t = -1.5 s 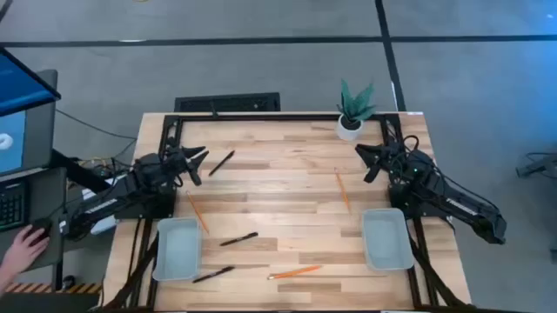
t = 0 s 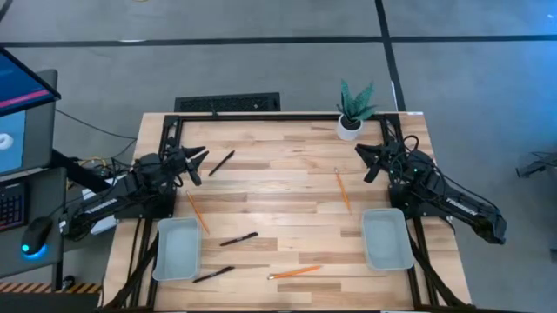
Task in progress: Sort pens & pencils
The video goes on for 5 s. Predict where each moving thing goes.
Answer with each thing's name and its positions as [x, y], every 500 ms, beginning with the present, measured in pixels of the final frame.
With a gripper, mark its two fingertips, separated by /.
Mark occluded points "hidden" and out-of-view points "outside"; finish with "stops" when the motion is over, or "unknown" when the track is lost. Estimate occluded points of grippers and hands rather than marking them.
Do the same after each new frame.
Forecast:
robot's right gripper: [355, 148]/[357, 145] [355, 148]/[357, 145] [355, 148]/[357, 145] [355, 148]/[357, 145] [355, 148]/[357, 145] [355, 147]/[357, 144] [358, 144]/[360, 141] [381, 128]/[383, 124] [382, 128]/[383, 124] [383, 129]/[386, 119] [365, 147]/[370, 136]

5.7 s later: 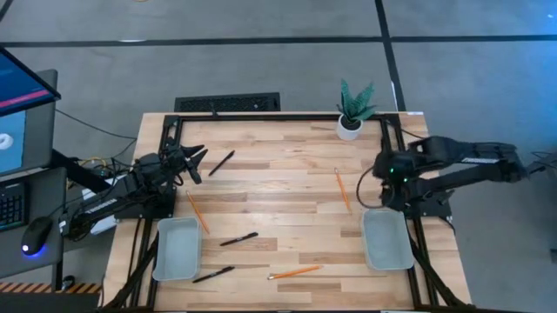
gray plastic container: [386, 239] [386, 239] [386, 239] [386, 239] [386, 239] [386, 239] [384, 239] [369, 226] [354, 214] [338, 198] [314, 173]
robot's right gripper: [380, 199]/[382, 186] [381, 216]/[384, 203] [379, 225]/[384, 212] [389, 232]/[401, 226] [397, 233]/[413, 230] [393, 234]/[407, 231] [395, 234]/[401, 233] [396, 233]/[397, 233] [374, 218]/[375, 218] [353, 179]/[354, 179] [326, 150]/[328, 149]

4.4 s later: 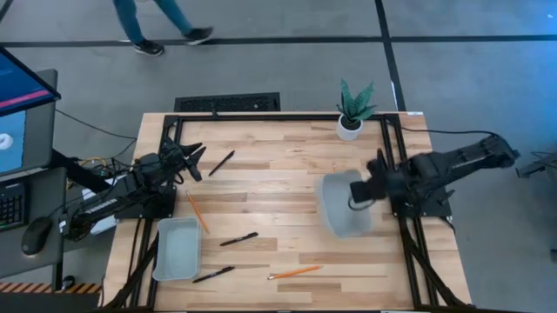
gray plastic container: [344, 204] [320, 180] [297, 155] [292, 148] [292, 145] [292, 142] [295, 140] [297, 138] stops
robot's right gripper: [358, 192]/[359, 192] [332, 153]/[333, 153] [309, 143]/[310, 143] [299, 136]/[300, 136] [304, 133]/[305, 133] [306, 132]/[308, 132] [308, 132]/[310, 132] [311, 131]/[312, 131] stops

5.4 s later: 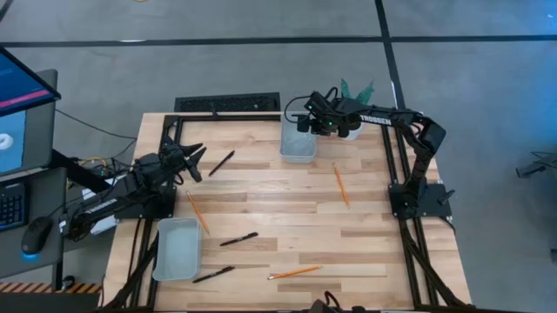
robot's left gripper: [204, 145]/[207, 148] [204, 145]/[207, 148] [204, 145]/[207, 148] [204, 145]/[207, 148] [203, 143]/[205, 147] [185, 132]/[187, 135] [188, 132]/[192, 142] [197, 144]/[201, 156] [187, 158]/[191, 170] [190, 176]/[193, 186] [188, 179]/[190, 191]
robot's right gripper: [313, 132]/[315, 132] [311, 132]/[316, 133] [311, 125]/[317, 126] [310, 104]/[316, 104] [314, 114]/[319, 111] [315, 121]/[319, 118] [326, 132]/[330, 128] [332, 134]/[336, 129] [339, 137]/[343, 133] [334, 139]/[338, 135] [334, 140]/[339, 135]

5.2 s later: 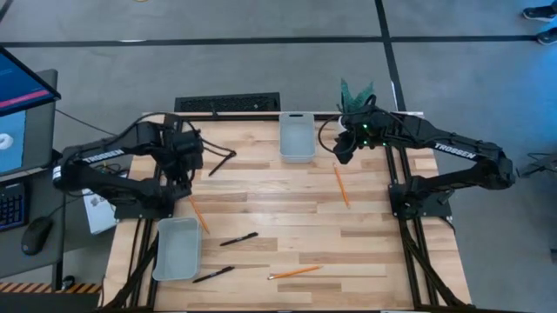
gray plastic container: [178, 249] [178, 249] [178, 249] [178, 249] [178, 249] [178, 250] [179, 250] [181, 250] [189, 248] [198, 244] [204, 224]
robot's left gripper: [188, 181]/[190, 193] [187, 189]/[191, 201] [177, 208]/[182, 220] [159, 220]/[170, 229] [154, 229]/[168, 234] [160, 232]/[174, 237] [163, 234]/[175, 237] [171, 232]/[174, 233] [178, 232]/[178, 232] [189, 227]/[189, 227] [189, 205]/[189, 205]

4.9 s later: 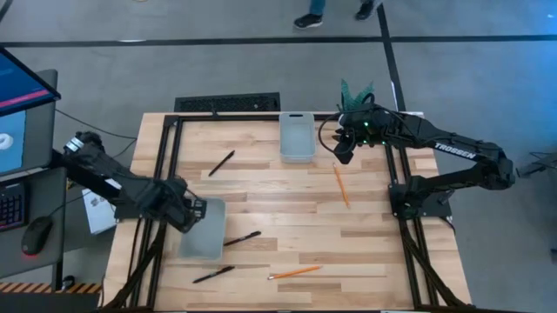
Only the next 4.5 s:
gray plastic container: [202, 229] [215, 195] [238, 160] [248, 147] [255, 138] [253, 132] [251, 132] [249, 137] stops
robot's left gripper: [189, 208]/[189, 208] [202, 176]/[202, 176] [225, 140]/[225, 140] [239, 131]/[239, 131] [243, 125]/[243, 125] [240, 123]/[240, 123] [239, 123]/[239, 123] [237, 131]/[237, 131] [242, 129]/[242, 129] [242, 128]/[242, 128]

